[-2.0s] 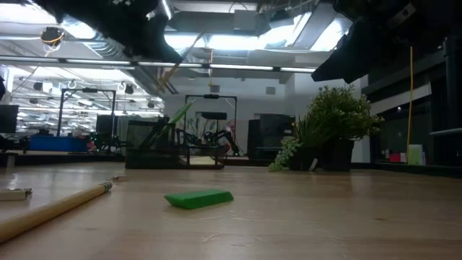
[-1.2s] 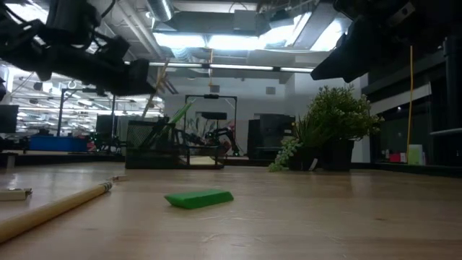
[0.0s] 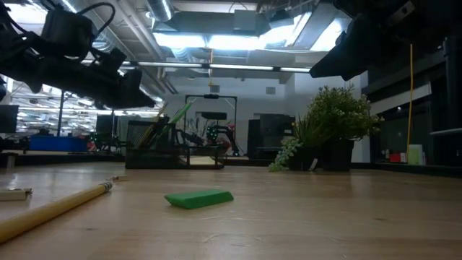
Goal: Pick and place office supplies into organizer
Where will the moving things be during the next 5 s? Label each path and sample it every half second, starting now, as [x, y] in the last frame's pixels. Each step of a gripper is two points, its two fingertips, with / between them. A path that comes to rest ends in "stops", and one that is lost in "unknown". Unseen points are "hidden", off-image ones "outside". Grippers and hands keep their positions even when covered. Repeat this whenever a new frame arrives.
yellow pencil: [48, 212] [48, 212] [48, 212] [48, 212] [48, 212] [48, 212] [48, 212] [47, 212] [46, 211] [45, 211] [58, 221]
robot's left gripper: [152, 104]/[155, 103] [177, 82]/[178, 81] [164, 76]/[164, 76] [130, 51]/[130, 51] [106, 64]/[106, 64] [84, 115]/[82, 115] [113, 147]/[87, 154] [108, 161]/[73, 168] [89, 202]/[53, 208] [80, 208]/[54, 211] [73, 210]/[62, 211]
robot's right gripper: [309, 73]/[309, 74] [306, 74]/[306, 75] [297, 75]/[297, 75] [297, 75]/[297, 75] [297, 74]/[297, 75] [297, 74]/[296, 74] [297, 74]/[296, 74] [297, 74]/[297, 74] [299, 78]/[299, 79] stops

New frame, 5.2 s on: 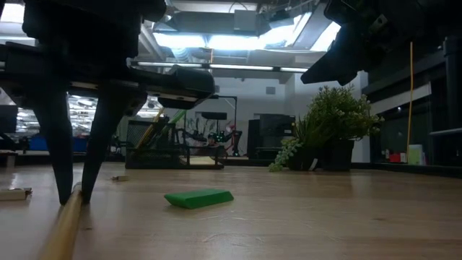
yellow pencil: [67, 228] [91, 218] [163, 99] [172, 109] [180, 119] [192, 99] [197, 97] [197, 98] [197, 98] [195, 101] [193, 105]
robot's left gripper: [71, 208]/[65, 208] [86, 193]/[80, 194] [118, 127]/[112, 127] [142, 126]/[139, 127] [154, 115]/[151, 115] [165, 98]/[163, 98] stops
robot's right gripper: [300, 79]/[300, 80] [300, 79]/[299, 80] [298, 77]/[298, 77] [278, 21]/[278, 23] [249, 27]/[249, 29] [239, 16]/[238, 18] [227, 41]/[227, 45] [219, 86]/[220, 90] [219, 91]/[221, 96] [220, 106]/[222, 108] [226, 112]/[226, 112]

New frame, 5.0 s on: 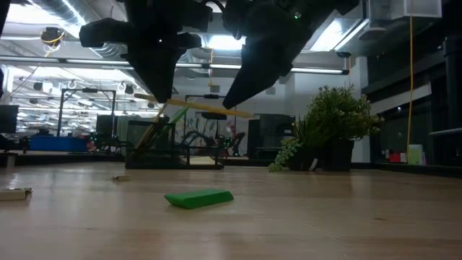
yellow pencil: [193, 105] [194, 104] [195, 103] [195, 103] [194, 104] [195, 103] [196, 103] [197, 103] [197, 104] [197, 117] [188, 171]
robot's left gripper: [165, 99]/[163, 100] [166, 99]/[164, 99] [167, 98]/[165, 98] [166, 98]/[165, 98] [166, 98]/[164, 99] [167, 98]/[165, 99] [169, 97]/[168, 98] [169, 97]/[167, 97] [170, 96]/[168, 96] [171, 94]/[171, 95] [169, 90]/[169, 90]
robot's right gripper: [226, 112]/[226, 112] [221, 109]/[221, 109] [215, 104]/[218, 107] [219, 106]/[221, 110] [218, 114]/[220, 115] [211, 109]/[214, 110] [217, 113]/[219, 114] [221, 116]/[222, 116] [223, 117]/[223, 117] [219, 115]/[221, 116] [216, 106]/[217, 107]

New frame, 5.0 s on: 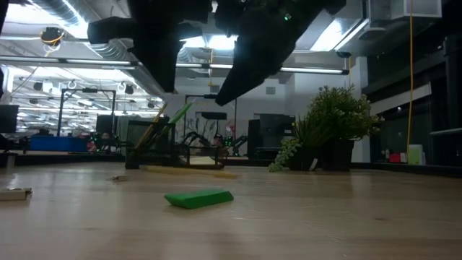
yellow pencil: [188, 171] [197, 171] [206, 171] stops
robot's left gripper: [169, 90]/[169, 90] [169, 90]/[169, 90] [174, 94]/[174, 94] [191, 114]/[191, 114] [206, 125]/[206, 125] [198, 154]/[194, 156] [192, 157]/[189, 158] [185, 170]/[181, 172] [182, 174]/[177, 175] [178, 175]/[177, 176] [182, 164]/[182, 165]
robot's right gripper: [216, 106]/[217, 107] [234, 98]/[235, 98] [263, 80]/[263, 80] [287, 124]/[287, 124] [271, 119]/[271, 119] [265, 112]/[265, 113] stops

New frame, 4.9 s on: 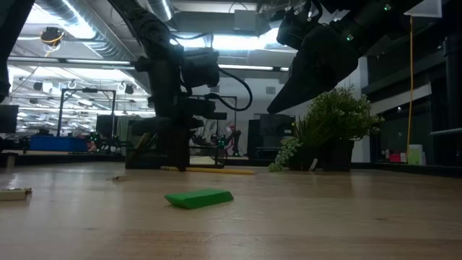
yellow pencil: [208, 170] [207, 156] [207, 144] [205, 133] [202, 122] [202, 122] [206, 126] [213, 102] [221, 54] [225, 13] hidden
robot's left gripper: [181, 169]/[181, 170] [183, 152]/[183, 152] [178, 146]/[177, 146] [181, 128]/[180, 128] [181, 124]/[180, 124] [180, 124]/[179, 125] [180, 119]/[177, 120] [186, 50]/[183, 49] [180, 8]/[178, 6] outside outside
robot's right gripper: [266, 112]/[266, 112] [254, 96]/[254, 97] [225, 90]/[225, 91] [224, 120]/[227, 115] [223, 128]/[226, 123] [229, 131]/[229, 131] [234, 136]/[235, 135] [233, 113]/[233, 113] [236, 70]/[236, 70] [249, 24]/[250, 24] outside

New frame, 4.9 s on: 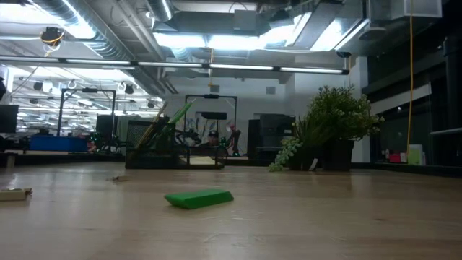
yellow pencil: hidden hidden hidden hidden hidden hidden hidden hidden [205, 20] [183, 52] [171, 63]
robot's left gripper: outside outside outside outside outside outside outside outside outside [176, 30]/[177, 30] [167, 34]/[167, 34]
robot's right gripper: outside outside outside outside outside outside outside outside outside [249, 21]/[250, 21] [253, 32]/[253, 32]

